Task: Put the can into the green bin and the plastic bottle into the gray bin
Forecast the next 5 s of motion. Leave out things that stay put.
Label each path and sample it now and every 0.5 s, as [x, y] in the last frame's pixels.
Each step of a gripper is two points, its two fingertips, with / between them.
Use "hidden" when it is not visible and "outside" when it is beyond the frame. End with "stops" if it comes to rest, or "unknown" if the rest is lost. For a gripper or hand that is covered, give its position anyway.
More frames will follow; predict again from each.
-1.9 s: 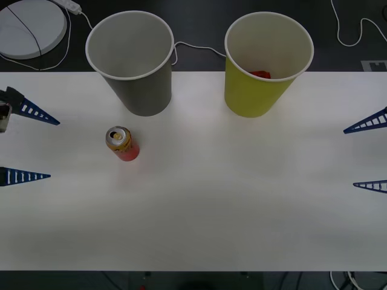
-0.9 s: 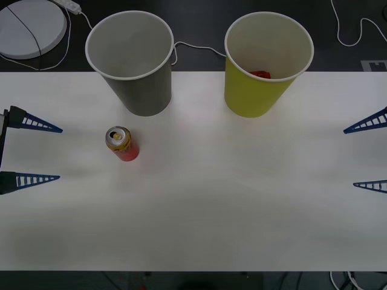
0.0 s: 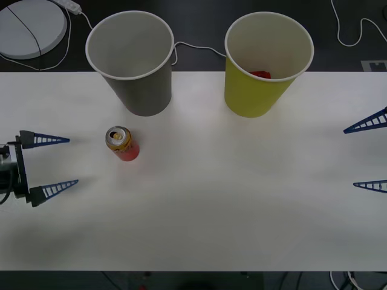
red and gold Coca-Cola can: [122, 144] [122, 144] [122, 144] [122, 144] [122, 144] [122, 144] [125, 144] [111, 141] [96, 138] [81, 135] [67, 124]
robot's left gripper: [79, 181]/[71, 143] [92, 177]/[81, 143] [107, 172]/[94, 140] [121, 167]/[106, 136] [135, 162]/[119, 132] [144, 158]/[128, 129] [138, 148]/[134, 139] [136, 147]/[132, 140] [119, 146]/[117, 138] [95, 143]/[94, 134] [79, 137]/[77, 128]

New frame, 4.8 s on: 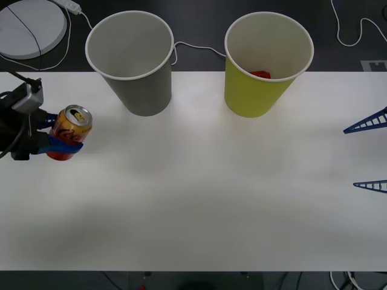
red and gold Coca-Cola can: [69, 133] [66, 110] [97, 79] [144, 43] [213, 17] [271, 2] [292, 2] [289, 8] [273, 53] [264, 79] [264, 79]
robot's left gripper: [84, 141]/[82, 133] [81, 122]/[79, 113] [111, 94]/[108, 85] [154, 62]/[150, 53] [219, 33]/[213, 25] [275, 13]/[267, 6] [298, 10]/[290, 3] [297, 14]/[286, 5] [312, 22]/outside [278, 19]/outside [221, 38]/[201, 4]

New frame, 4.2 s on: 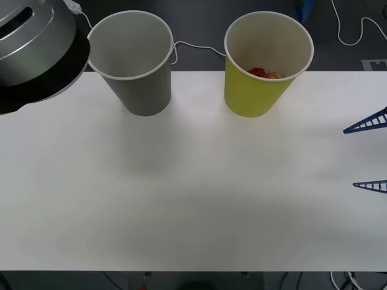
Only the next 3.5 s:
robot's left gripper: [303, 18]/outside [255, 24]/outside [198, 47]/[181, 12] [142, 74]/[132, 34] [98, 107]/[94, 61] [70, 143]/[75, 94] [62, 168]/[70, 120] [68, 176]/[75, 129]

